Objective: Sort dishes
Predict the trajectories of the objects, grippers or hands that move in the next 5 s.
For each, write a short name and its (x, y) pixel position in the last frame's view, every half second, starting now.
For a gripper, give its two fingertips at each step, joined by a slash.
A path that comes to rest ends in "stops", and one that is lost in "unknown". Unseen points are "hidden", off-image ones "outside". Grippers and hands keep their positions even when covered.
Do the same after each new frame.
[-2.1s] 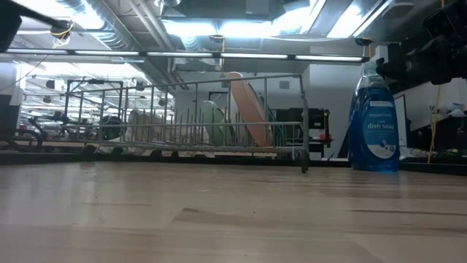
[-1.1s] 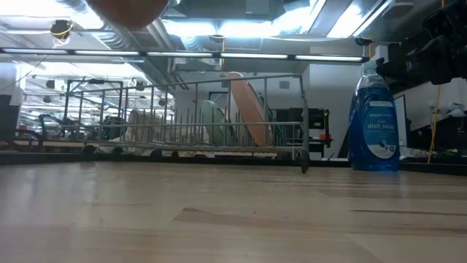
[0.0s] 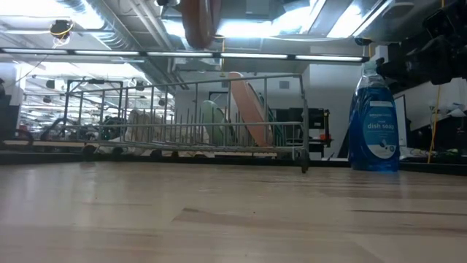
orange plate: (200, 11) (202, 29) (205, 46) (207, 61) (211, 55) (213, 62) (215, 78) (217, 91) (218, 104) (218, 109) (218, 108)
robot's left gripper: outside (199, 12)/(199, 11) (191, 15)/(191, 15) (199, 27)/(199, 27) (197, 13)/(197, 13) (202, 19)/(202, 19) (213, 48)/(213, 48) (214, 68)/(214, 68) (214, 78)/(214, 77) (210, 84)/(211, 76) (203, 85)/(203, 77)

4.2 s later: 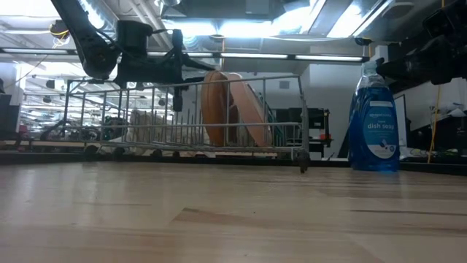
robot's left gripper: (213, 81)/(214, 76) (205, 92)/(206, 84) (203, 68)/(203, 60) (211, 28)/(208, 19) outside (144, 7)/(143, 2) (118, 38)/(117, 35) (127, 60)/(126, 58) (128, 71)/(127, 70) stops

